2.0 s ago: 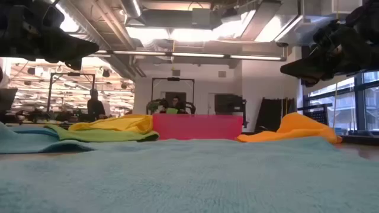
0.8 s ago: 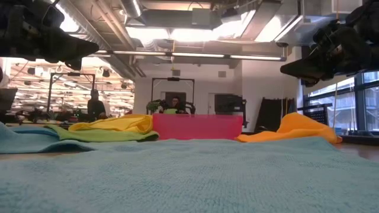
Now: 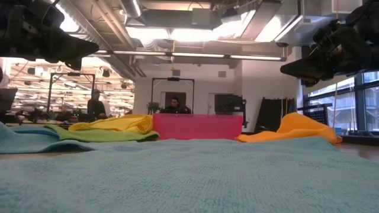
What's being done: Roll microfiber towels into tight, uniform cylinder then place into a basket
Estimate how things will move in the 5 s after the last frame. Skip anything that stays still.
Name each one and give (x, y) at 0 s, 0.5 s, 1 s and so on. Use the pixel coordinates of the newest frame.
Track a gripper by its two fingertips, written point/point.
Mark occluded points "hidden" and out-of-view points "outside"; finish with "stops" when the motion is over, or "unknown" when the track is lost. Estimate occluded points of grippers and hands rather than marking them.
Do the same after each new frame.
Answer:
robot's right gripper: (281, 68)/(281, 69) (281, 68)/(281, 69) (281, 68)/(281, 69) (281, 68)/(281, 69) (281, 68)/(281, 69) (281, 68)/(281, 69) (280, 56)/(280, 57) (280, 7)/(278, 10) (275, 30)/(272, 32) (307, 18)/(275, 36) outside/(306, 19)

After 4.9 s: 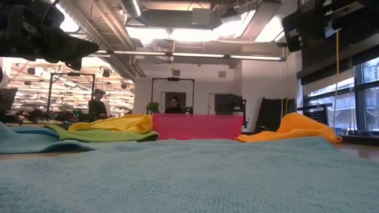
light blue microfiber towel: (197, 174) (197, 174) (197, 174) (197, 174) (197, 174) (197, 174) (199, 175) (225, 139) (238, 134) (244, 131) (246, 130)
robot's left gripper: (97, 49)/(96, 48) (97, 49)/(96, 48) (97, 49)/(96, 48) (97, 49)/(96, 48) (97, 49)/(96, 48) (97, 49)/(96, 48) (97, 48)/(97, 48) (99, 27)/(98, 26) (89, 9)/(88, 8) outside outside
robot's right gripper: outside/(299, 21) outside/(312, 74) outside outside outside outside outside (335, 79)/(334, 79) (287, 50)/(287, 50) (275, 72)/(274, 72) (278, 73)/(277, 73)

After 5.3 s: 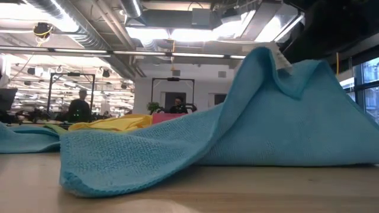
light blue microfiber towel: (248, 130) (252, 128) (252, 129) (250, 132) (252, 133) (254, 134) (252, 139) (244, 144) stops
robot's left gripper: outside outside (189, 27)/(181, 7) (175, 85)/(155, 89) (172, 121)/(150, 138) (182, 125)/(167, 141) (179, 132)/(178, 134) (183, 130)/(183, 130) stops
robot's right gripper: (278, 63)/(278, 63) (281, 61)/(281, 61) (279, 78)/(279, 78) (280, 91)/(280, 91) (282, 94)/(282, 94) (283, 95)/(283, 95) (282, 96)/(282, 96) (292, 100)/(290, 100) (322, 129)/(308, 122) (325, 156)/(310, 143) (322, 153)/(314, 147)

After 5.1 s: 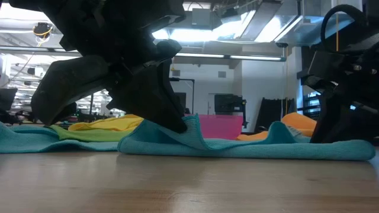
robot's right gripper: (321, 153)/(315, 147) (321, 150)/(315, 144) (320, 150)/(315, 144) (321, 138)/(311, 129) (323, 149)/(311, 139) (303, 133)/(298, 125) (311, 130)/(306, 122) (324, 141)/(316, 132) (325, 144)/(316, 134) (322, 142)/(312, 131) (321, 142)/(312, 133)

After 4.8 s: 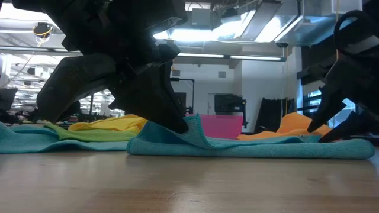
light blue microfiber towel: (245, 145) (245, 145) (245, 145) (245, 145) (245, 145) (245, 145) (245, 145) (245, 145) (234, 136) (239, 97) (228, 102)
robot's left gripper: (186, 130)/(186, 130) (186, 130)/(186, 130) (187, 130)/(187, 130) (187, 130)/(187, 130) (187, 130)/(187, 130) (187, 130)/(187, 130) (187, 130)/(187, 130) (187, 130)/(187, 130) (195, 105)/(195, 105) (180, 24)/(180, 24) outside
robot's right gripper: (320, 142)/(310, 131) (325, 147)/(316, 138) (318, 144)/(310, 135) (314, 140)/(308, 133) (314, 140)/(307, 132) (317, 142)/(302, 127) (318, 145)/(305, 133) (312, 142)/(304, 135) (304, 120)/(304, 119) (327, 87)/(326, 87) outside

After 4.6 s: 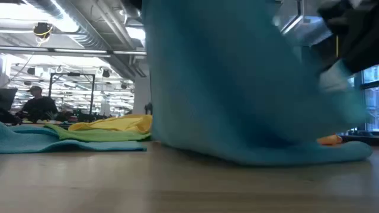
light blue microfiber towel: (240, 89) (225, 106) (224, 126) (231, 147) (203, 125) (210, 133) (218, 141) (224, 147) (230, 147) stops
robot's left gripper: outside outside (158, 74)/(158, 74) (148, 113)/(148, 113) (139, 22)/(139, 22) (138, 92)/(138, 92) (150, 116)/(150, 116) (150, 107)/(150, 107) (149, 119)/(149, 119) (149, 115)/(149, 115) (137, 112)/(139, 118)
robot's right gripper: (340, 74)/(340, 74) outside (329, 100)/(329, 100) (314, 124)/(314, 124) (375, 96)/(374, 96) (353, 107)/(352, 107) (324, 124)/(324, 124) (312, 114)/(312, 114) (302, 115)/(302, 115) (294, 129)/(294, 129) (288, 132)/(289, 131)

